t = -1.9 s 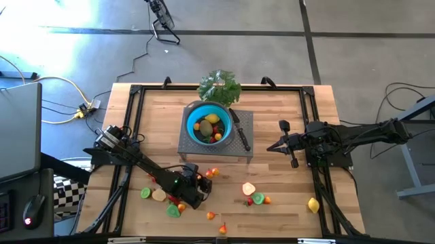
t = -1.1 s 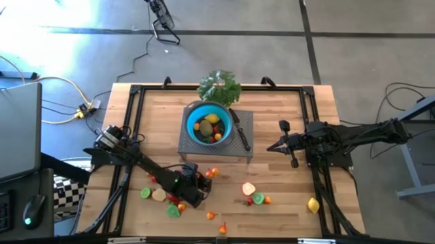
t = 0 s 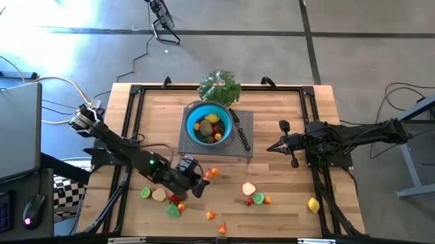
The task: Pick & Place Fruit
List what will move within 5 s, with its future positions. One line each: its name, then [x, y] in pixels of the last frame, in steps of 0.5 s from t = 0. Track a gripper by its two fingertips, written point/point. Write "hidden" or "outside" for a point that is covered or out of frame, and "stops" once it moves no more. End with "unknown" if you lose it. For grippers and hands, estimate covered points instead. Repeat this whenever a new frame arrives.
yellow-orange cherry: [205, 180] [208, 154] [208, 130] [206, 122] [208, 124] [210, 126] [211, 127] hidden hidden hidden hidden
robot's left gripper: [206, 178]/[209, 181] [209, 150]/[211, 155] [208, 125]/[211, 130] [205, 119]/[209, 123] [210, 122]/[214, 127] [211, 124]/[215, 128] [209, 126]/[213, 130] [205, 127]/[209, 131] [204, 126]/[210, 132] [206, 128]/[211, 134] [211, 124]/[213, 127]

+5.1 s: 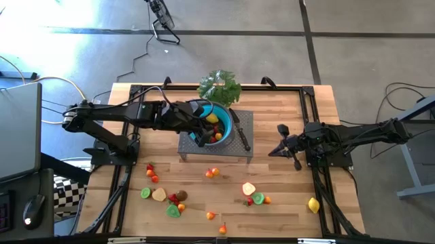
robot's left gripper: [211, 124]/[213, 126] [221, 123]/[223, 127] [225, 148]/[226, 152] [213, 150]/[213, 154] [216, 141]/[216, 146] [208, 151]/[209, 155] [189, 172]/[190, 175] [174, 166]/[176, 169] [168, 155]/[169, 156] [164, 155]/[164, 155] [162, 156]/[163, 157]

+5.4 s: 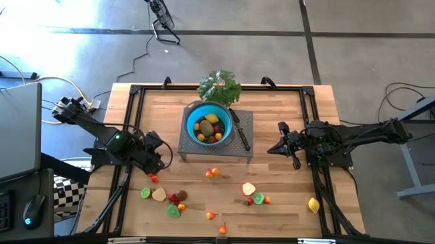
robot's left gripper: [156, 147]/[161, 155] [154, 155]/[160, 162] [149, 159]/[155, 166] [150, 159]/[154, 163] [153, 159]/[157, 164] [153, 160]/[156, 165] [152, 160]/[156, 165] [153, 159]/[157, 164] [152, 161]/[156, 165] [154, 162]/[155, 163] [155, 163]/[155, 163]

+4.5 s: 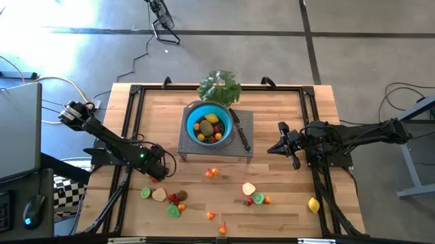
red strawberry: hidden hidden hidden [171, 147] [183, 133] [207, 129] [215, 126] stops
orange-red cherry: [150, 175] [150, 176] [151, 176] hidden hidden [153, 169] stops
robot's left gripper: [154, 162]/[155, 163] [155, 163]/[155, 163] [161, 161]/[161, 161] [171, 144]/[171, 144] [185, 124]/[185, 124] [210, 124]/[210, 124] [213, 115]/[213, 115] [214, 112]/[214, 112] [212, 117]/[212, 117] [210, 115]/[214, 118] [217, 110]/[220, 113]

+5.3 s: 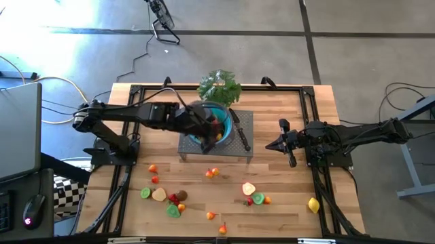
robot's left gripper: [216, 131]/[218, 135] [204, 161]/[206, 165] [176, 168]/[180, 170] [168, 172]/[172, 173] [161, 173]/[165, 174] [152, 180]/[157, 180] [150, 173]/[155, 174] [149, 171]/[153, 172] [146, 169]/[151, 169] stops

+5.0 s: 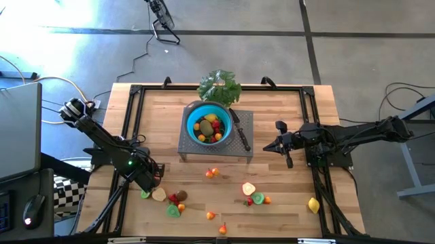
robot's left gripper: [145, 169]/[153, 169] [145, 169]/[156, 171] [147, 168]/[158, 168] [148, 168]/[158, 168] [150, 168]/[161, 167] [151, 168]/[161, 168] [151, 168]/[161, 168] [155, 167]/[160, 167] [155, 167]/[160, 167] [156, 168]/[162, 169] [174, 170]/[178, 172]

